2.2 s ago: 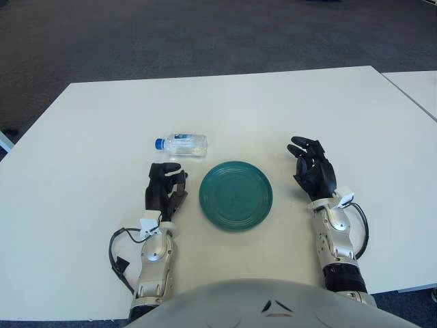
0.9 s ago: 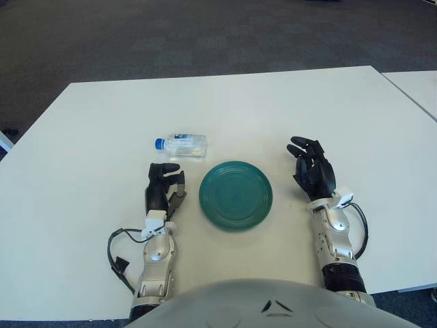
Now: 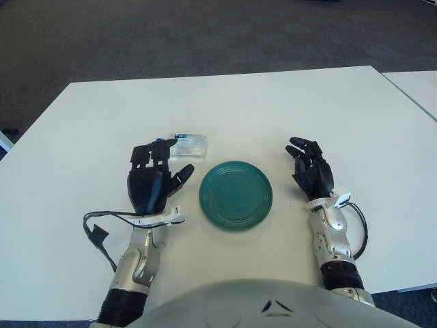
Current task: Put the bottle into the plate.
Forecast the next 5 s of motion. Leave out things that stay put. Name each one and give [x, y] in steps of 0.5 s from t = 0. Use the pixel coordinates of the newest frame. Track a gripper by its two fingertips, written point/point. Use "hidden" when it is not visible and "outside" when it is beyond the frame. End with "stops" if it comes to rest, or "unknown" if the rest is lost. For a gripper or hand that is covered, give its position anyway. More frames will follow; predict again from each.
clear plastic bottle with blue cap: [183, 145] [183, 145] [183, 145] [183, 145] [184, 144] [185, 143] [187, 142] [189, 143] [189, 144] [191, 149] [198, 160]
left gripper: [193, 165]/[177, 140] [199, 164]/[184, 122] [198, 160]/[187, 111] [193, 156]/[186, 110] [194, 155]/[186, 113] [194, 154]/[187, 115] [196, 154]/[189, 123] [196, 155]/[192, 131] [193, 156]/[193, 132] [190, 160]/[195, 138] [187, 173]/[202, 146]
right gripper: [298, 158]/[290, 140] [298, 156]/[290, 138] [299, 153]/[290, 136] [299, 154]/[289, 136] [297, 156]/[287, 139] [296, 158]/[285, 142] [296, 162]/[284, 146] [299, 166]/[286, 148] [309, 168]/[289, 147] [316, 169]/[292, 148] [315, 170]/[291, 151]

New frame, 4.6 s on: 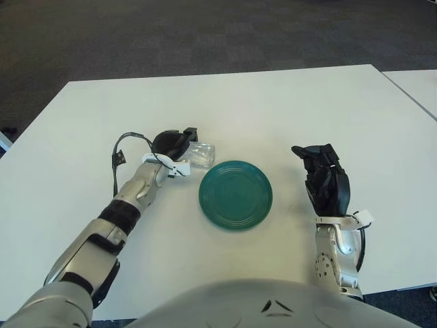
clear plastic bottle with blue cap: [191, 152] [199, 163] [202, 161] [207, 163] [215, 171] [224, 179] [228, 189] [231, 192] [233, 191] [242, 186] [248, 183]
round green plate: [236, 195] [243, 202] [243, 202] [243, 202] [243, 202] [243, 202] [243, 202] [243, 202] [242, 200] [244, 199] [246, 199]
left gripper: [189, 163]/[195, 140] [187, 176]/[203, 147] [187, 175]/[206, 143] [190, 177]/[211, 146] [197, 184]/[219, 153] [203, 192]/[228, 162] [208, 198]/[234, 172] [211, 201]/[236, 175] [214, 201]/[236, 174] [228, 197]/[239, 155] [229, 178]/[231, 140]
right gripper: [316, 169]/[292, 148] [314, 170]/[291, 152] [307, 167]/[289, 154] [305, 166]/[288, 154] [301, 166]/[285, 154] [300, 167]/[283, 156] [299, 167]/[281, 155] [299, 167]/[281, 155] [299, 167]/[280, 155] [300, 165]/[281, 153] [300, 163]/[282, 150]

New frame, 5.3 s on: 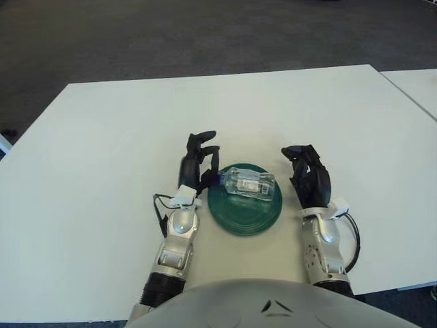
clear plastic bottle with blue cap: [247, 184] [249, 184] [247, 183] [251, 185] [255, 185] [258, 186] [261, 186] stops
round green plate: [246, 199] [246, 199] [246, 199] [249, 200] [254, 201] [259, 201] stops
left gripper: [216, 151]/[216, 133] [204, 156]/[203, 150] [206, 161]/[206, 156] [211, 163]/[210, 158] [215, 164]/[215, 159] [220, 165]/[220, 161] [223, 165]/[223, 161] [221, 164]/[221, 159] [215, 160]/[215, 156] [209, 154]/[208, 150] [210, 162]/[210, 156]
right gripper: [300, 162]/[282, 150] [304, 160]/[285, 148] [312, 160]/[294, 148] [318, 161]/[298, 149] [325, 160]/[304, 150] [332, 160]/[310, 152] [338, 156]/[315, 149] [342, 150]/[317, 144] [343, 149]/[319, 146] [343, 149]/[319, 146] [339, 153]/[314, 150]

